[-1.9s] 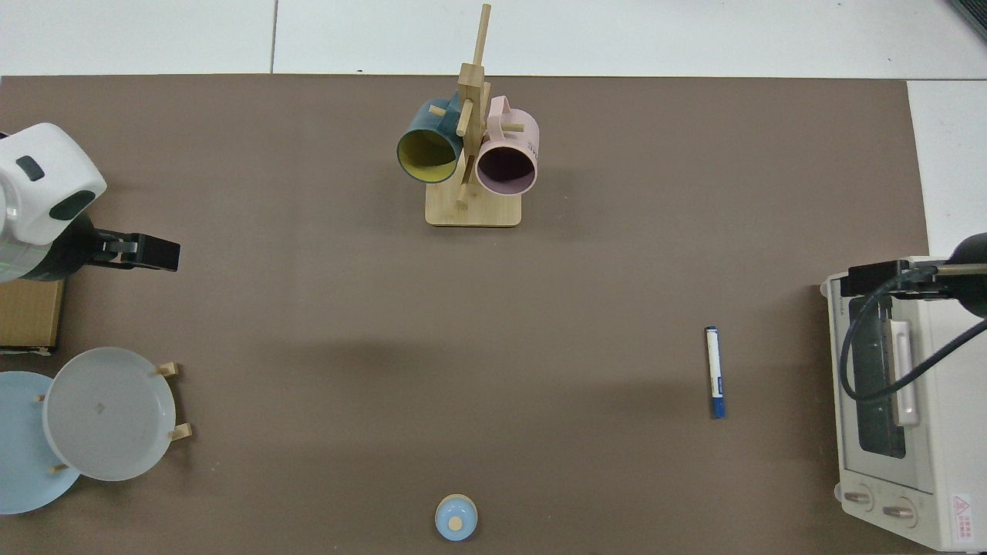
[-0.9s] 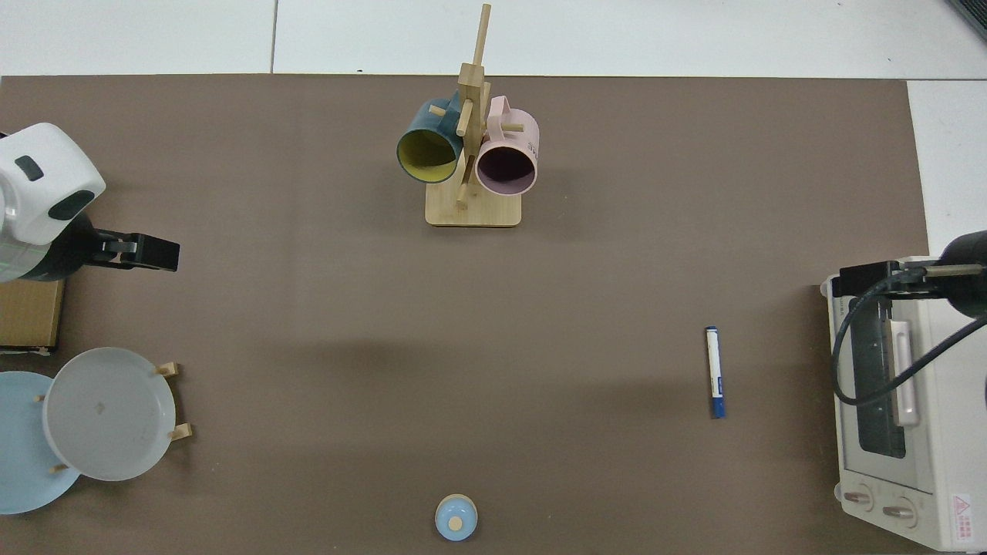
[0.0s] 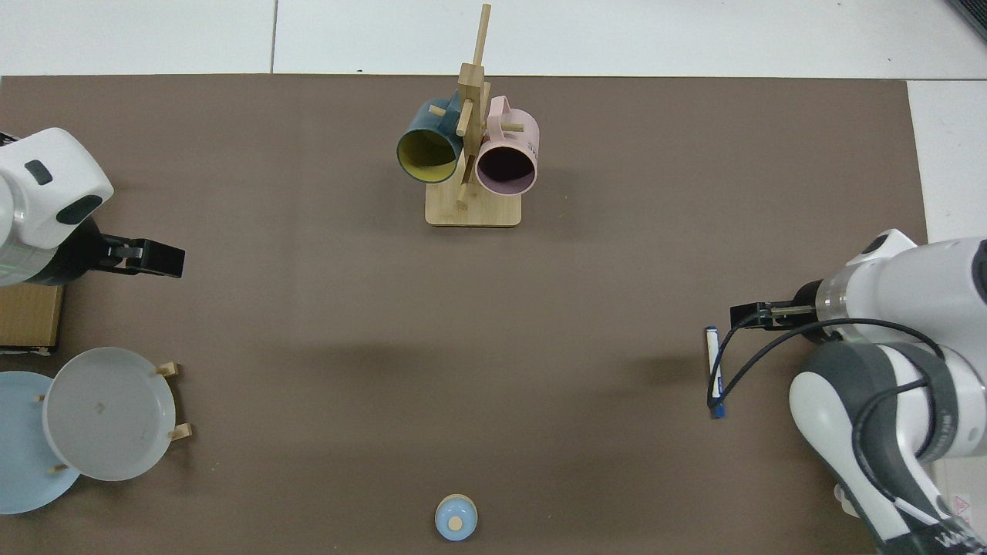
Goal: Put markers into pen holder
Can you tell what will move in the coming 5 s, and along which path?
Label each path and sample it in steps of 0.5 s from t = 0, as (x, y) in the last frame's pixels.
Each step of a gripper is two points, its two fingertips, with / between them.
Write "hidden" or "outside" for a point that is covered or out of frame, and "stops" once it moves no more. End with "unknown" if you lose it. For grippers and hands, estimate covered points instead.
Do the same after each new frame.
white marker with blue cap: (714, 372) (714, 372) (714, 372) (714, 372) (713, 372) (693, 361) (632, 330) (564, 327) (511, 351) (483, 355) (483, 355)
robot's left gripper: (174, 268)/(94, 261) (177, 280)/(103, 255) (177, 313)/(124, 261) (193, 316)/(167, 245) (237, 313)/(233, 236) (266, 333)/(265, 258) (293, 336)/(291, 260) (329, 331)/(320, 255) (422, 345)/(412, 270) (466, 370)/(457, 299) (474, 382)/(470, 323)
robot's right gripper: (797, 321)/(736, 321) (756, 349)/(700, 347) (746, 351)/(692, 345) (735, 354)/(695, 350) (721, 351)/(712, 348) (715, 341)/(707, 336) (654, 322)/(649, 312) (598, 327)/(596, 315) (557, 349)/(556, 337) (530, 359)/(529, 346) (530, 356)/(529, 343)

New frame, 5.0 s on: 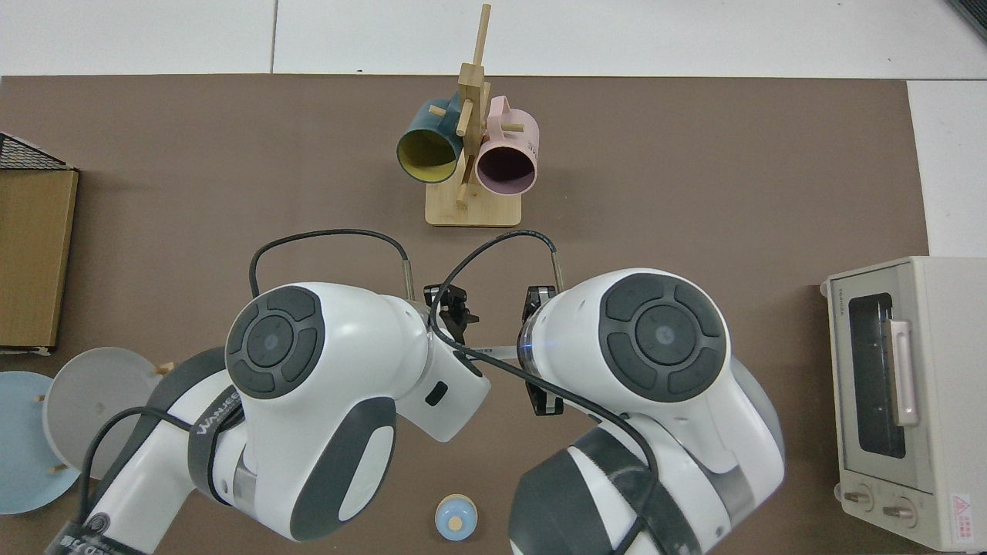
white marker with blue cap: (483, 355) (483, 354) (483, 353) (474, 354) (422, 355) (287, 323) (138, 302) hidden hidden hidden hidden
robot's left gripper: (474, 381)/(469, 321) (472, 376)/(469, 332) (470, 359)/(469, 347) (464, 363)/(462, 350) (398, 367)/(397, 354) (246, 333)/(246, 321) (91, 315)/(90, 302) outside outside stops
robot's right gripper: (530, 356)/(529, 343) (530, 355)/(530, 343) (530, 355)/(530, 342) (530, 361)/(528, 338) (549, 382)/(535, 310) (688, 340)/(635, 284) (877, 313)/(803, 286) (937, 310)/(862, 296) (926, 309)/(850, 296) (934, 309)/(858, 296) (925, 308)/(846, 297)

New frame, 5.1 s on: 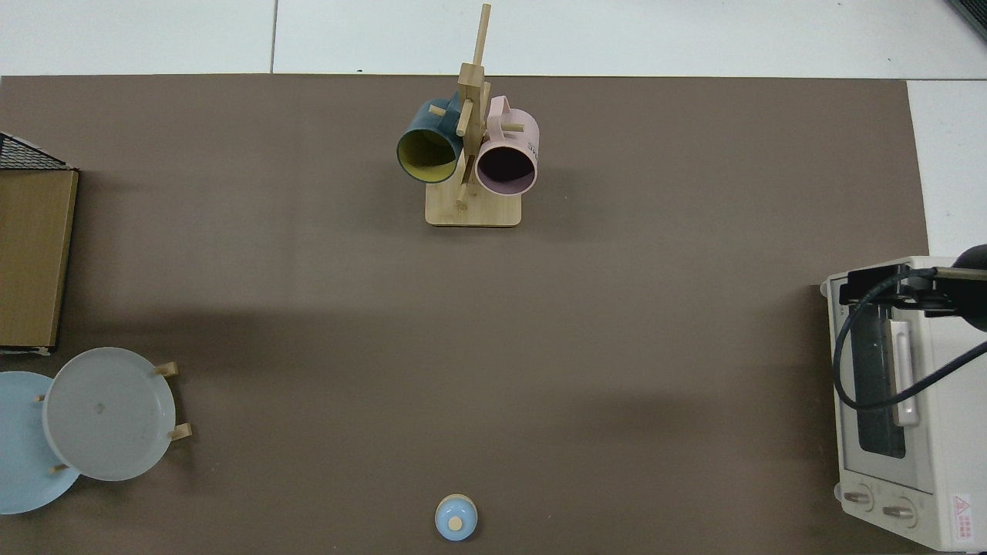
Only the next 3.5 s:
robot's left gripper: outside outside outside outside (181, 289)/(129, 252) (206, 203)/(136, 192) (139, 220)/(58, 218) (146, 278)/(62, 279)

